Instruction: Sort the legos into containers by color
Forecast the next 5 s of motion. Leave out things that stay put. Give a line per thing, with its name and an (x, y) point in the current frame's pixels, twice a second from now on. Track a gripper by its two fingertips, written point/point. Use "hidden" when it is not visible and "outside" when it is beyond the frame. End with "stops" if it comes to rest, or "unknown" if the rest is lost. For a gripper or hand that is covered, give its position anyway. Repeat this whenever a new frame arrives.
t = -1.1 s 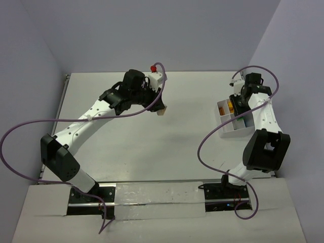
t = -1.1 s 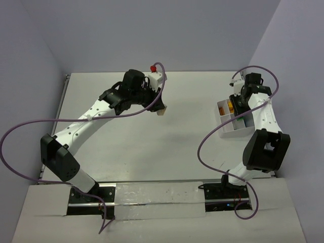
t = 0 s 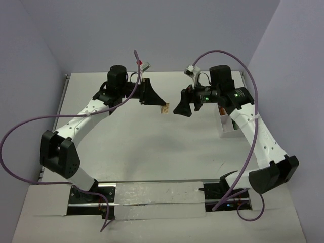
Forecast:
tan lego brick: (165, 108) (161, 102) hidden hidden hidden hidden hidden hidden (227, 121) stops
robot's left gripper: (165, 103)/(165, 103) (159, 96)/(161, 95) (157, 95)/(160, 94) (159, 96)/(161, 95) (159, 95)/(161, 94) (160, 95)/(162, 94) (153, 99)/(163, 93) (135, 93)/(149, 90) stops
robot's right gripper: (174, 111)/(182, 102) (163, 108)/(173, 102) (154, 105)/(166, 101) (156, 99)/(164, 97) (156, 102)/(162, 100) (156, 102)/(164, 99) (163, 101)/(168, 99) (217, 117)/(223, 114) (223, 125)/(229, 122) (226, 125)/(231, 122) (227, 125)/(233, 122)

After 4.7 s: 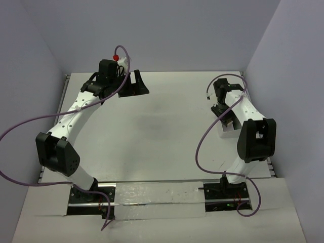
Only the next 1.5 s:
robot's left gripper: (135, 93)/(149, 91) (135, 93)/(149, 91) (135, 92)/(149, 91) (120, 94)/(135, 96)
robot's right gripper: (227, 126)/(232, 122) (227, 126)/(234, 121) (217, 114)/(230, 106) (179, 95)/(194, 90)

